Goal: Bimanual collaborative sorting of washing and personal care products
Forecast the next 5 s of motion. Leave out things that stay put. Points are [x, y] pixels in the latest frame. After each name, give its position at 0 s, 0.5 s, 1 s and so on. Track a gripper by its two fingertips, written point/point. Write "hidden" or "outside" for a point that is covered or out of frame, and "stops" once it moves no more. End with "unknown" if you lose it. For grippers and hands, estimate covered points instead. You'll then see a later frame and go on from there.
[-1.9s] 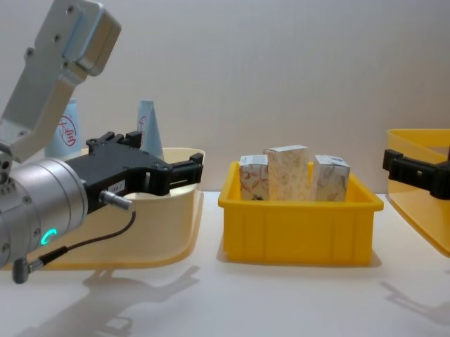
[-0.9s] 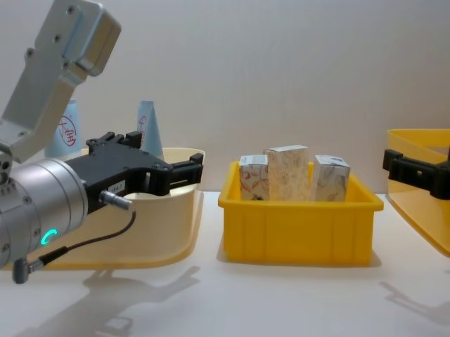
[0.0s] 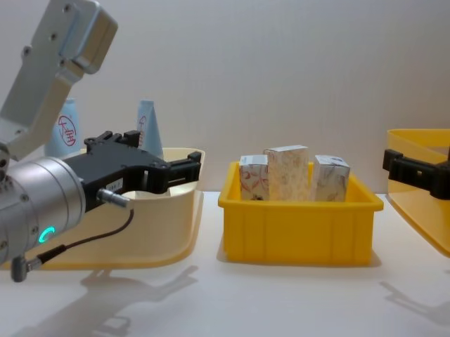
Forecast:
blue and white tube: [151, 161] [151, 161] [151, 161] [153, 161] [157, 161] [165, 160] [167, 161] [160, 133] [171, 107] [183, 82] [223, 86]
left gripper: [196, 161]/[134, 138] [186, 158]/[126, 144] [182, 155]/[124, 147] [185, 153]/[132, 146] [187, 153]/[141, 146] [179, 153]/[160, 150] [176, 155]/[157, 151] [168, 118]/[148, 117] [180, 91]/[160, 92] [192, 64]/[173, 67] [232, 66]/[214, 71]

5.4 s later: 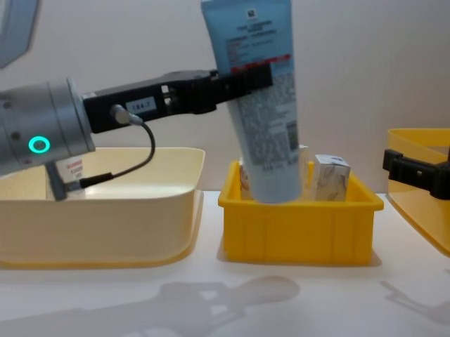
blue and white tube: [261, 95] [273, 103] [285, 111] [288, 113] [289, 113] [289, 113] [289, 113] [289, 113] [288, 113] [288, 115] [293, 114]
left gripper: [271, 74]/[252, 79] [283, 83]/[265, 87] [296, 92]/[278, 95] [299, 94]/[281, 96] [300, 94]/[282, 97] [300, 94]/[283, 97] [300, 94]/[283, 97] [300, 94]/[283, 97] [300, 94]/[283, 97] [304, 94]/[281, 95] [312, 95]/[277, 91]
right gripper: [387, 159]/[449, 154] [386, 160]/[444, 154] [384, 161]/[440, 154] [367, 161]/[419, 153] [347, 161]/[394, 151] [313, 164]/[359, 152] [279, 171]/[324, 154] [265, 175]/[301, 159] [264, 174]/[285, 163] [265, 173]/[282, 164] [271, 171]/[288, 162]

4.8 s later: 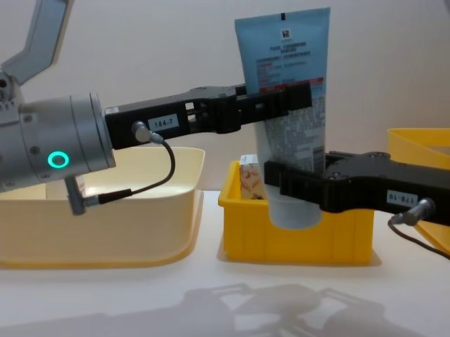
blue and white tube: [288, 116] [301, 112] [374, 79] [426, 44] hidden hidden hidden hidden hidden hidden hidden
left gripper: [310, 95]/[278, 92] [315, 96]/[275, 88] [315, 96]/[275, 88] [315, 96]/[275, 88] [315, 96]/[275, 88] [315, 96]/[275, 88] [315, 96]/[275, 88] [315, 96]/[275, 88] [315, 96]/[275, 88] [313, 100]/[272, 92] [303, 119]/[258, 107]
right gripper: [266, 173]/[283, 164] [278, 168]/[295, 159] [346, 138]/[363, 133] [399, 102]/[417, 98] outside outside outside outside outside outside outside

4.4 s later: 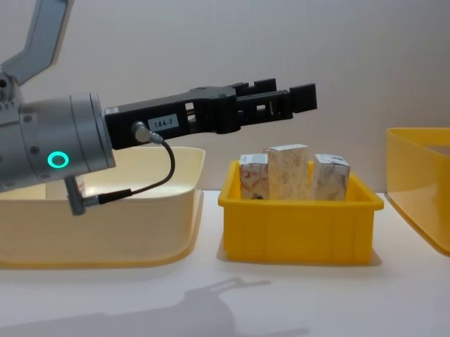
left gripper: [315, 96]/[275, 88] [305, 115]/[261, 104] [295, 134]/[246, 120] [274, 151]/[221, 133] [246, 160]/[190, 140] [214, 163]/[154, 141] [198, 163]/[136, 139] stops
right gripper: outside outside [417, 129]/[449, 125] [392, 155]/[449, 149] [388, 159]/[449, 153] [378, 152]/[442, 145] [358, 143]/[420, 137] [337, 145]/[398, 140] [321, 154]/[380, 151] [304, 168]/[357, 164] [305, 171]/[347, 167]

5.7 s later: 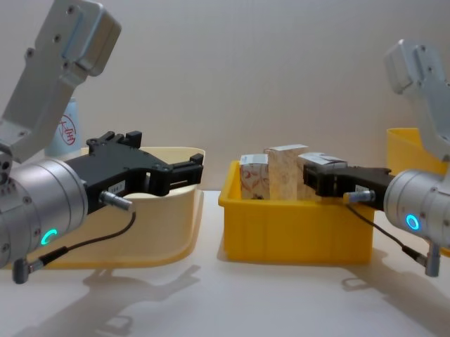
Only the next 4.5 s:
white box with gray floral pattern: [320, 193] [333, 151] [381, 81] hidden hidden hidden hidden hidden hidden hidden
right gripper: [307, 175]/[333, 171] [319, 130]/[346, 128] [369, 58]/[395, 58] outside outside outside outside outside outside [449, 121]/[449, 118]

